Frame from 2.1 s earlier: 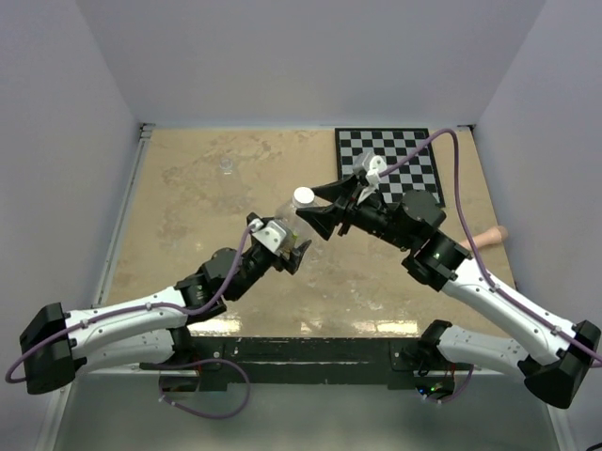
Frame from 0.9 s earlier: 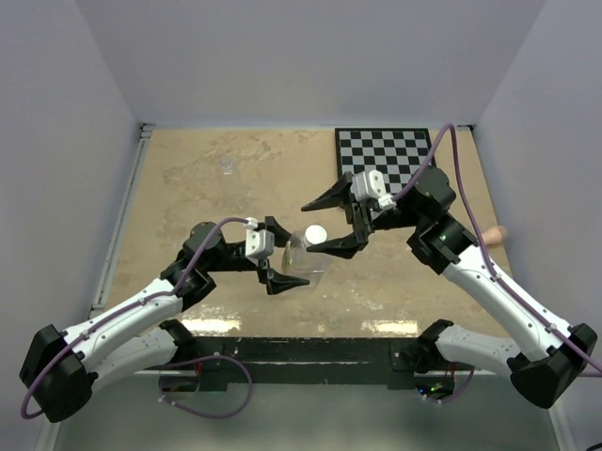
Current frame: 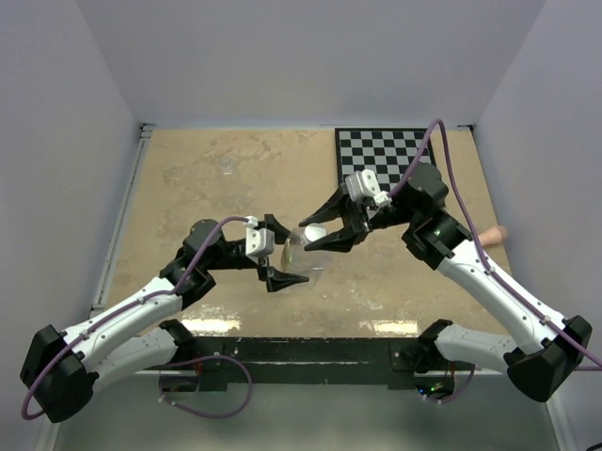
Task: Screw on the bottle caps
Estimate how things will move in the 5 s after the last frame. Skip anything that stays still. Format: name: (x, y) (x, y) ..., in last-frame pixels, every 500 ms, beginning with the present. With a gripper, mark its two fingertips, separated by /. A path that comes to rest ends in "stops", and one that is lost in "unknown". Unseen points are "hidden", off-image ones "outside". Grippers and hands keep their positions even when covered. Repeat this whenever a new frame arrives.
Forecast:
large clear plastic bottle: (304, 255) (301, 248) (299, 237) (293, 225) (296, 248) (298, 255) (299, 255) (301, 253) (301, 249) (298, 239) (298, 240)
white bottle cap: (315, 232) (314, 225) (317, 211) (304, 200) (311, 230) (314, 240) (313, 239) (313, 237) (314, 232) (315, 217) (316, 218)
robot's left gripper: (307, 243)/(309, 277) (301, 234)/(315, 266) (292, 226)/(316, 251) (279, 216)/(300, 243) (294, 240)/(298, 273) (303, 244)/(301, 279) (305, 242)/(303, 277) (307, 242)/(305, 277) (306, 233)/(315, 267) (288, 223)/(312, 249) (278, 210)/(303, 234)
robot's right gripper: (305, 243)/(300, 225) (302, 234)/(301, 217) (303, 215)/(307, 200) (316, 200)/(330, 167) (321, 237)/(323, 196) (315, 254)/(306, 215) (312, 255)/(302, 221) (308, 247)/(302, 229) (305, 239)/(301, 220) (303, 220)/(306, 204) (310, 210)/(323, 183)

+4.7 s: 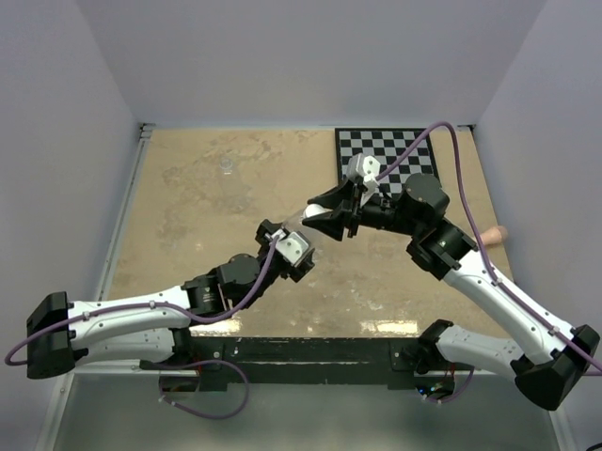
large clear plastic bottle: (297, 236) (298, 242) (298, 248) (300, 252) (303, 251) (306, 251) (302, 244) (297, 236) (299, 234) (300, 224) (316, 210)
white bottle cap: (316, 211) (316, 222) (316, 232) (316, 240) (318, 239) (320, 237) (315, 227) (311, 216) (312, 212) (320, 200) (327, 191)
robot's left gripper: (288, 222)/(313, 246) (274, 208)/(297, 235) (297, 233)/(303, 267) (304, 240)/(306, 275) (310, 237)/(311, 273) (309, 236)/(313, 272) (302, 229)/(317, 262) (293, 220)/(312, 250) (298, 220)/(316, 249) (282, 218)/(302, 246) (255, 210)/(283, 232)
robot's right gripper: (304, 216)/(309, 202) (316, 212)/(329, 175) (316, 239)/(314, 198) (315, 254)/(307, 217) (314, 253)/(306, 224) (311, 248)/(306, 230) (310, 240)/(307, 221) (309, 230)/(314, 193) (302, 221)/(304, 205) (303, 209)/(309, 196) (333, 182)/(345, 173)

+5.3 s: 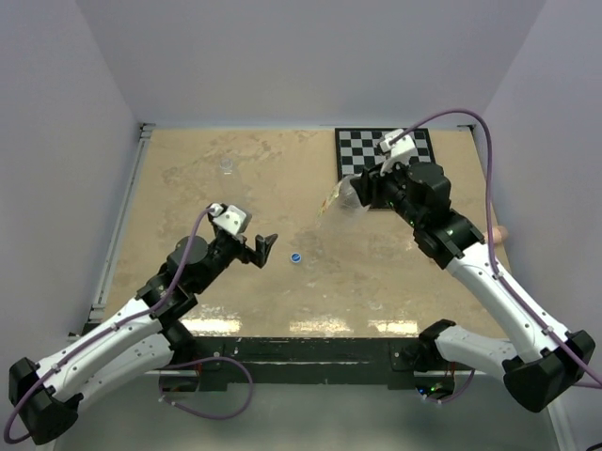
large clear plastic bottle: (342, 200) (396, 209) (410, 212) stops
small clear plastic bottle: (229, 183) (229, 183) (229, 183) (229, 183) (229, 183) (229, 183) (229, 183) (229, 183) (228, 183) (232, 178) (260, 177)
robot's left gripper: (245, 213)/(275, 233) (218, 213)/(253, 226) (181, 209)/(221, 213) (176, 209)/(216, 213) (183, 209)/(222, 214) (188, 205)/(223, 204) (209, 199)/(241, 198) (213, 182)/(244, 180) (217, 185)/(239, 183) (227, 181)/(245, 183) (264, 182)/(278, 193)
robot's right gripper: (356, 179)/(370, 173) (409, 182)/(425, 182) (429, 184)/(445, 185) (420, 182)/(449, 184) (416, 163)/(456, 165) (420, 165)/(463, 159) (419, 185)/(462, 174) (425, 189)/(471, 177) (420, 189)/(465, 175) (398, 189)/(440, 170) (354, 197)/(381, 167)

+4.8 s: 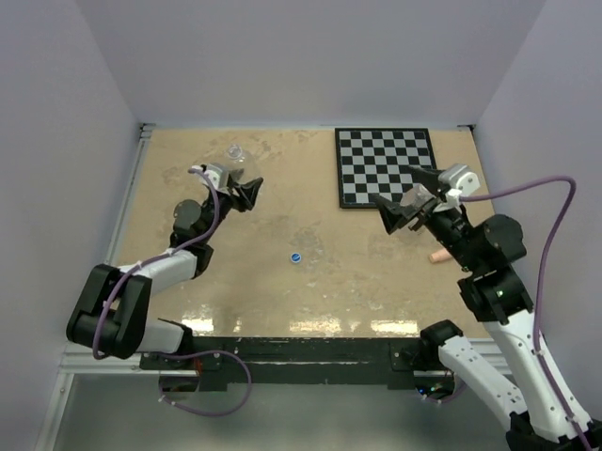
small clear plastic bottle: (240, 172) (278, 186) (286, 213) (280, 221) (279, 220) (281, 221) (279, 222) (279, 221) (278, 221) stops
robot's left gripper: (244, 170)/(260, 178) (279, 189)/(289, 204) (286, 218)/(292, 236) (286, 226)/(292, 244) (287, 225)/(292, 244) (287, 222)/(294, 251) (287, 219)/(294, 248) (289, 220)/(294, 245) stops
robot's right gripper: (372, 192)/(407, 167) (342, 201)/(363, 169) (322, 209)/(333, 176) (292, 214)/(299, 186) (287, 206)/(288, 198) (293, 205)/(294, 196) (294, 207)/(295, 198) (292, 208)/(293, 199) (290, 208)/(292, 199) (288, 210)/(289, 201) (287, 217)/(290, 198)

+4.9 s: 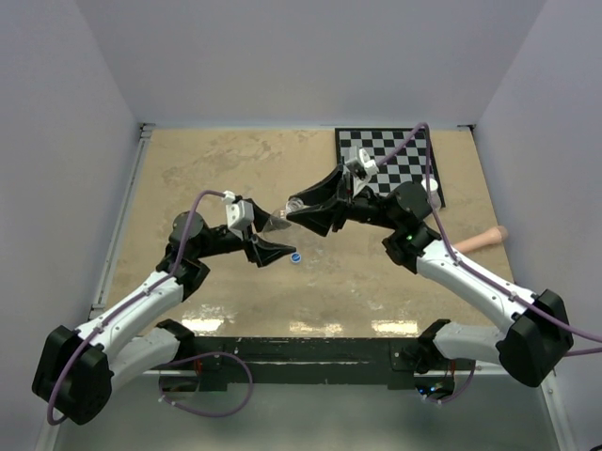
small clear plastic bottle: (277, 223) (242, 209) (208, 195) (207, 196) (207, 196) (217, 200) (232, 205) (253, 223) (259, 236) (261, 243) (262, 246)
blue and white bottle cap: (295, 257) (295, 257) (295, 257) hidden hidden hidden hidden (307, 205) (302, 214) (298, 224) (291, 232)
robot's left gripper: (290, 225)/(295, 247) (251, 205)/(267, 220) (200, 206)/(224, 212) (199, 206)/(222, 212) (200, 206)/(223, 213) (203, 206)/(225, 214) (221, 210)/(241, 222) (250, 222)/(264, 240) (261, 233)/(270, 255) (263, 238)/(271, 260) (265, 239)/(272, 262)
robot's right gripper: (287, 215)/(289, 199) (295, 209)/(312, 182) (292, 242)/(312, 224) (283, 263)/(299, 246) (289, 265)/(301, 253) (292, 260)/(297, 254) (287, 251)/(293, 244) (306, 209)/(311, 201) (302, 218)/(303, 206) (301, 228)/(300, 216) (294, 236)/(293, 225)

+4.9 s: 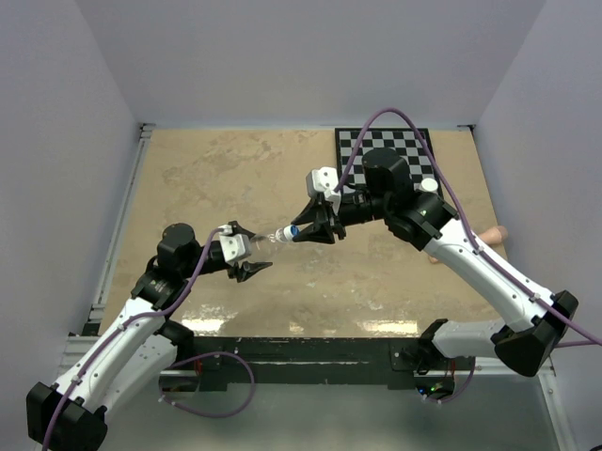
small clear plastic bottle: (262, 246) (262, 247) (263, 248) (264, 246) (268, 240) (273, 234) (278, 228) (281, 228) (281, 236) (283, 242) (287, 246)
blue and white bottle cap: (291, 232) (291, 234) (291, 235) (292, 233) (292, 226) (293, 217) (293, 208) (293, 208) (291, 216) (293, 223) (298, 228)
robot's left gripper: (265, 239)/(271, 261) (267, 242)/(273, 265) (268, 243)/(273, 266) (271, 243)/(275, 266) (271, 233)/(278, 256) (274, 226)/(286, 247) (275, 224)/(291, 241) (282, 224)/(298, 241) (281, 233)/(293, 250) (296, 246)/(301, 267) (300, 246)/(303, 269)
robot's right gripper: (294, 236)/(293, 224) (293, 237)/(292, 226) (292, 240)/(291, 228) (295, 239)/(294, 228) (291, 227)/(292, 217) (291, 214)/(295, 206) (293, 206)/(299, 199) (290, 215)/(304, 197) (308, 213)/(320, 179) (310, 237)/(310, 196) (308, 240)/(303, 206)

